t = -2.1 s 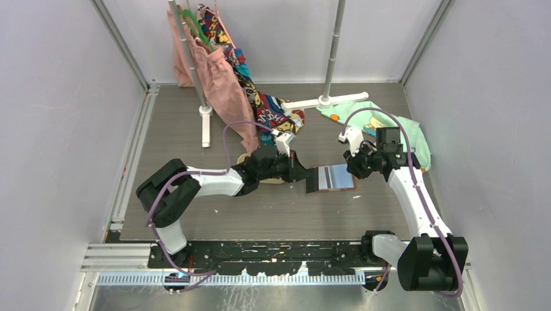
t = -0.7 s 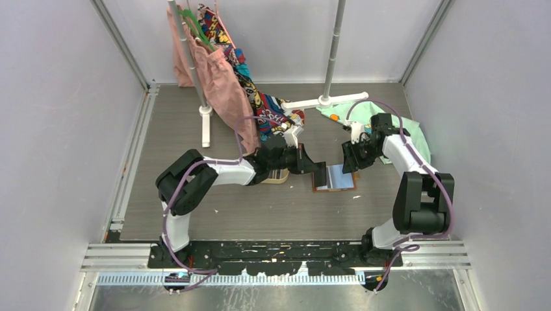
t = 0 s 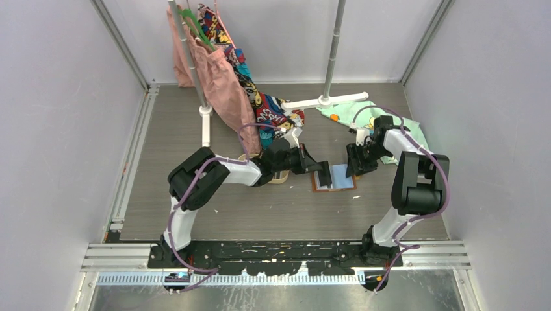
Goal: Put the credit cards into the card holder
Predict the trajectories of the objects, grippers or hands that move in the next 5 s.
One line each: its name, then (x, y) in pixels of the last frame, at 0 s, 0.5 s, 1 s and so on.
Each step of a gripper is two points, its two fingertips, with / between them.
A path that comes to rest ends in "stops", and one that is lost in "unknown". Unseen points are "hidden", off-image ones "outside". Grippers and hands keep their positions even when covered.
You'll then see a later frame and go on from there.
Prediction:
black credit card: (324, 174) (325, 174) (326, 174) (327, 175) (329, 177) (330, 178) (331, 178) (332, 178) (334, 178) (335, 178) hidden
robot's left gripper: (321, 167)/(322, 167) (322, 167)/(322, 167) (322, 169)/(322, 168) (323, 170)/(323, 169) (325, 173)/(325, 173) (326, 174)/(326, 173) (327, 174)/(327, 174) stops
robot's right gripper: (347, 176)/(355, 175) (347, 178)/(356, 177) (347, 180)/(355, 179) (347, 180)/(355, 179) (348, 180)/(355, 179) (347, 180)/(355, 179) (347, 180)/(354, 179) (347, 180)/(354, 179) (347, 180)/(354, 179) (348, 172)/(356, 170) (324, 188)/(324, 188)

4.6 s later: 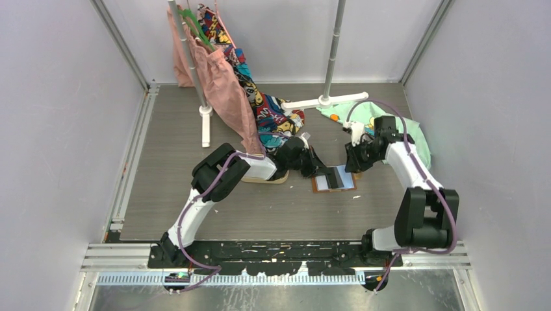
black credit card: (335, 178) hidden hidden hidden hidden hidden hidden (331, 166) stops
robot's right gripper: (345, 170)/(347, 169) (323, 184)/(323, 184) (323, 181)/(323, 181) (327, 184)/(327, 184) (332, 182)/(332, 182) (336, 180)/(336, 180) (341, 176)/(341, 176) (339, 172)/(340, 171) (340, 164)/(344, 163) (345, 162)/(346, 162) (343, 167)/(344, 167)

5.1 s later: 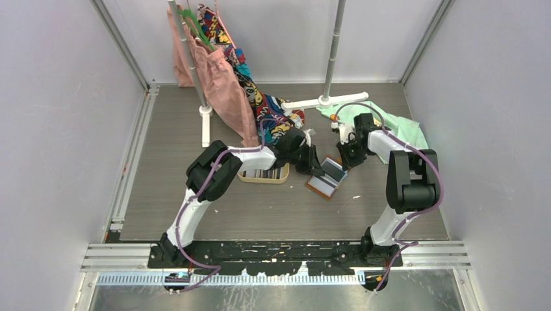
brown card holder with blue sleeves: (327, 178) (326, 179) (325, 179) (324, 179) (323, 180) (323, 180) (323, 180) (322, 180) (319, 181) (316, 183) (313, 185)
black credit card: (332, 170) (331, 171) (330, 171) (329, 171) (327, 171) (327, 171) (327, 171) (327, 171) (324, 174) (321, 176) (320, 179)
robot's left gripper: (322, 175)/(324, 175) (319, 175)/(322, 175) (317, 176)/(321, 176) (316, 164)/(321, 165) (303, 151)/(314, 154) (281, 150)/(302, 156) (289, 155)/(305, 161) (301, 166)/(313, 171) (304, 169)/(314, 174) (305, 171)/(314, 175) (308, 173)/(315, 176)
robot's right gripper: (343, 170)/(344, 169) (347, 158)/(350, 156) (335, 168)/(339, 167) (338, 160)/(345, 157) (334, 153)/(350, 144) (330, 166)/(338, 163) (333, 171)/(338, 170) (334, 171)/(340, 170) (331, 172)/(337, 171) (328, 173)/(331, 172) (326, 176)/(328, 176)

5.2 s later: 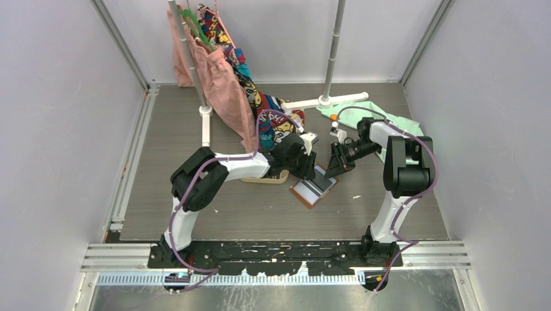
brown card holder with blue sleeves: (313, 186) (313, 186) (313, 186) (313, 186) (313, 186) (313, 186) (313, 185) (330, 177) (336, 172) stops
black credit card: (320, 180) (320, 180) (320, 180) (320, 180) (320, 179) (319, 179) (320, 178) (334, 170) (339, 165) (336, 167) (332, 170)
robot's left gripper: (309, 174)/(315, 177) (309, 173)/(315, 176) (313, 179)/(314, 179) (312, 183)/(313, 183) (310, 181)/(311, 181) (310, 181)/(310, 181) (310, 181)/(312, 182) (308, 176)/(314, 179) (302, 176)/(309, 179) (300, 173)/(307, 176) (296, 173)/(303, 177)
robot's right gripper: (325, 176)/(327, 176) (326, 176)/(329, 176) (328, 176)/(331, 176) (328, 177)/(331, 177) (327, 178)/(330, 178) (325, 177)/(327, 177) (325, 178)/(325, 178) (340, 165)/(340, 165) (343, 166)/(343, 166) (335, 169)/(337, 168) (327, 177)/(330, 175)

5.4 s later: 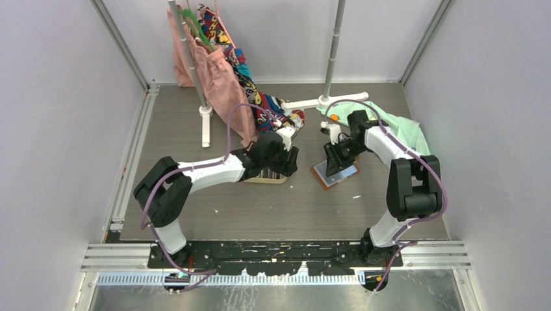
robot's left gripper: (285, 162)/(296, 168) (265, 155)/(276, 159) (265, 157)/(280, 162) (264, 158)/(277, 163) (268, 159)/(280, 165) (264, 158)/(275, 163) (260, 156)/(270, 161) (257, 157)/(268, 162) (254, 156)/(267, 161) (259, 161)/(275, 168) (278, 166)/(281, 167)

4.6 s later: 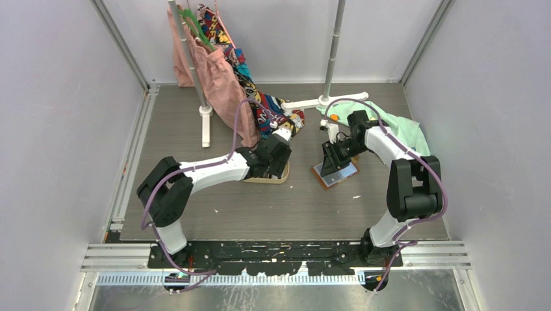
beige oval tray of cards: (263, 169) (263, 169) (277, 169) (288, 168) stops
robot's left gripper: (265, 161)/(279, 167) (281, 167)/(283, 168) (298, 170)/(301, 171) (303, 162)/(310, 164) (274, 152)/(286, 155) (261, 154)/(273, 157) (259, 162)/(268, 165) (261, 167)/(268, 169) stops
robot's right gripper: (321, 175)/(324, 173) (320, 174)/(323, 172) (319, 171)/(322, 170) (321, 162)/(324, 162) (300, 166)/(308, 163) (290, 163)/(303, 163) (286, 160)/(298, 162) (283, 159)/(291, 162) (277, 165)/(286, 169) (279, 165)/(286, 169) (286, 162)/(293, 166)

